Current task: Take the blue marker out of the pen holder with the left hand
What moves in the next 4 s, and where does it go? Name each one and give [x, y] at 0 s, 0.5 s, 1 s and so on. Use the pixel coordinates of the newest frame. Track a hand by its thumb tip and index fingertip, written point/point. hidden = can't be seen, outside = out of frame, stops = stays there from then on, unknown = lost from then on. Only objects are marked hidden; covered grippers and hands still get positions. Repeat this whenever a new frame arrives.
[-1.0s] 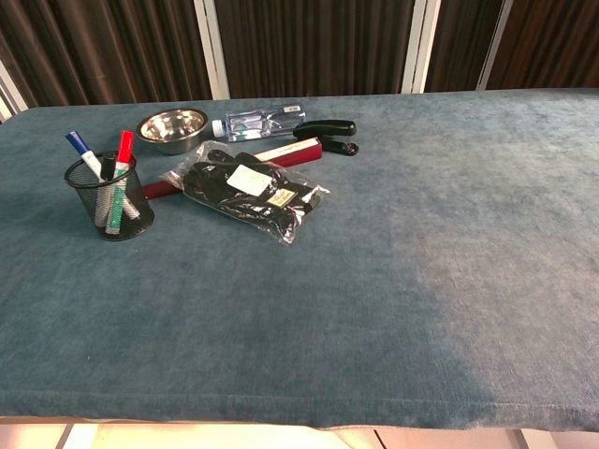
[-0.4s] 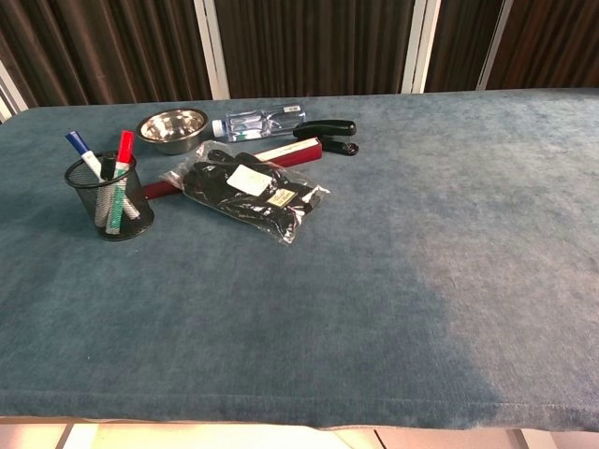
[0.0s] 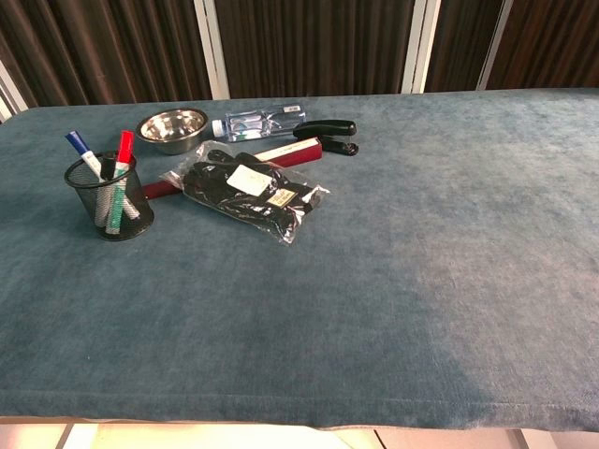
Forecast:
blue-capped marker: [103, 176] [103, 176] [103, 176] [100, 169] [71, 152] [106, 98] [205, 94] [267, 137] [323, 178]
black mesh pen holder: [109, 195] [109, 195] [109, 195] [111, 193] [100, 191] stops
red-capped marker: [120, 181] [120, 181] [120, 181] [121, 179] [108, 176] stops
five-fingered robot hand: outside [66, 142]/[87, 110] [81, 152]/[94, 133] [80, 148]/[83, 137] [65, 130]/[67, 121] [105, 77]/[107, 66] [209, 81]/[213, 69] [274, 134]/[279, 123] [259, 136]/[278, 81]

